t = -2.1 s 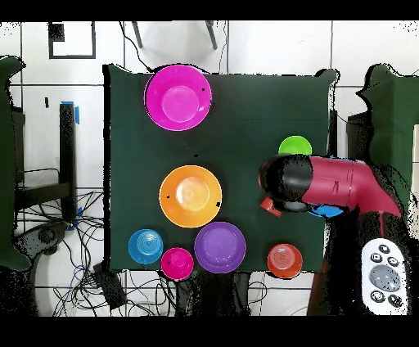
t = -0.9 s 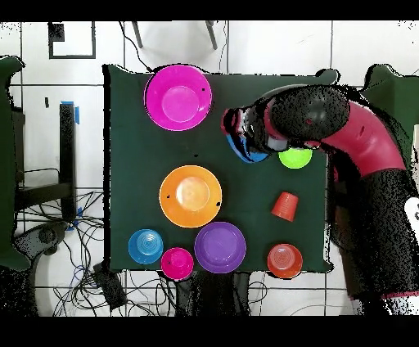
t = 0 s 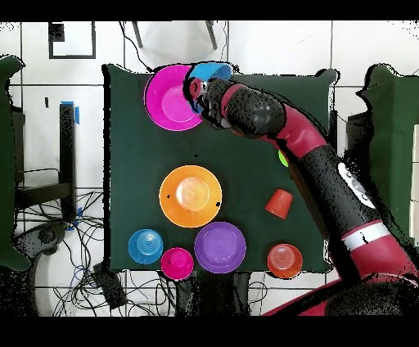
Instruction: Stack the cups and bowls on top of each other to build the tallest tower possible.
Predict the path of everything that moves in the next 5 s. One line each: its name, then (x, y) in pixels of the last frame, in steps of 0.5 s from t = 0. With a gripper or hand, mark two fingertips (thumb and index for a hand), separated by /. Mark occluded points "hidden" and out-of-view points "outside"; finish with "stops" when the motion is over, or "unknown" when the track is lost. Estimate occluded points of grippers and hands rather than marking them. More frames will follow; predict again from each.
blue bowl: (213, 90) (187, 92) (180, 86) (171, 79) (162, 76) (155, 77) (150, 77) (155, 73) (169, 72) (178, 65) (181, 65)
gripper: (188, 80)/(188, 80) (162, 90)/(162, 90) (156, 84)/(156, 84) (154, 73)/(154, 73) (149, 70)/(149, 70) (147, 70)/(147, 70) (140, 70)/(140, 70) (148, 69)/(148, 69) (164, 64)/(165, 63) (170, 58)/(174, 58) (172, 54)/(176, 53)

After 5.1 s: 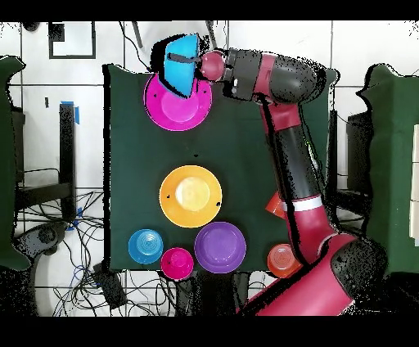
blue bowl: (181, 65) (181, 64) (181, 56) (184, 55) (192, 55) (191, 54) (179, 99) stops
gripper: (172, 54)/(176, 53) (173, 53)/(177, 52) (174, 51)/(178, 50) (174, 48)/(179, 48) (172, 44)/(184, 40) (168, 53)/(181, 46) (168, 64)/(180, 61) (173, 80)/(184, 78) (169, 81)/(179, 79) (173, 83)/(184, 80) (183, 92)/(196, 86)

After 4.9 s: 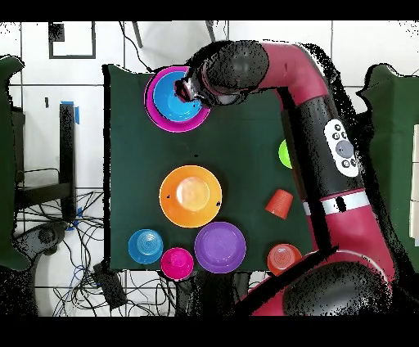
gripper: (182, 92)/(194, 86) (193, 87)/(207, 79) (224, 81)/(239, 73) (258, 87)/(272, 79) (271, 92)/(286, 85) (281, 101)/(296, 95) (290, 103)/(305, 97) (288, 108)/(302, 104) (272, 114)/(286, 112) (263, 113)/(278, 112) (271, 105)/(285, 103)

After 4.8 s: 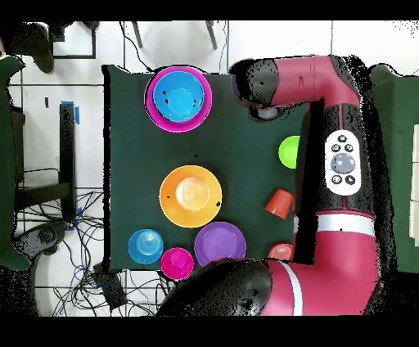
human hand on the left: outside (26, 37)/(22, 47) outside outside outside outside outside outside outside (15, 30)/(11, 39) (17, 29)/(10, 36)
gripper: (268, 105)/(283, 103) (278, 113)/(291, 111) (284, 129)/(296, 127) (291, 128)/(304, 125) (296, 127)/(309, 124) (291, 126)/(304, 125) (283, 131)/(296, 131) (276, 137)/(289, 139) (272, 141)/(284, 143) (270, 145)/(282, 147) (273, 157)/(285, 158)

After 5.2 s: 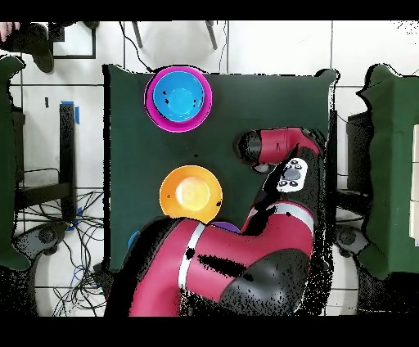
green cup: hidden hidden hidden hidden (305, 151) (298, 139) hidden (258, 128) (239, 116) (223, 103) (206, 96)
gripper: (275, 159)/(287, 160) (287, 161)/(287, 161) (288, 161)/(288, 161) (287, 158)/(287, 158) (289, 151)/(289, 151) (290, 141)/(290, 141) (270, 128)/(270, 128) (246, 124)/(246, 124) (229, 117)/(229, 117) (211, 103)/(211, 103) (194, 95)/(194, 95)

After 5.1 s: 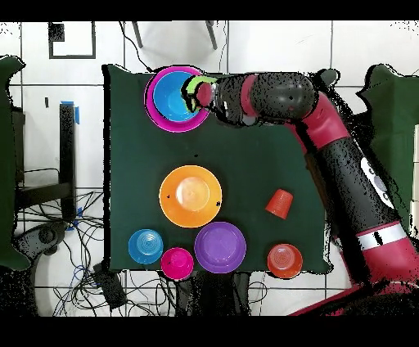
green cup: (202, 94) (187, 92) (184, 93) (184, 91) (184, 88) (181, 85) (178, 83) (172, 81) (162, 74) (157, 71) (154, 71)
gripper: (191, 95)/(191, 95) (176, 93)/(176, 93) (173, 95)/(173, 95) (175, 93)/(175, 93) (174, 89)/(174, 89) (169, 86)/(169, 86) (170, 84)/(170, 84) (161, 82)/(161, 82) (152, 76)/(152, 76) (148, 73)/(148, 73) (145, 71)/(145, 71)

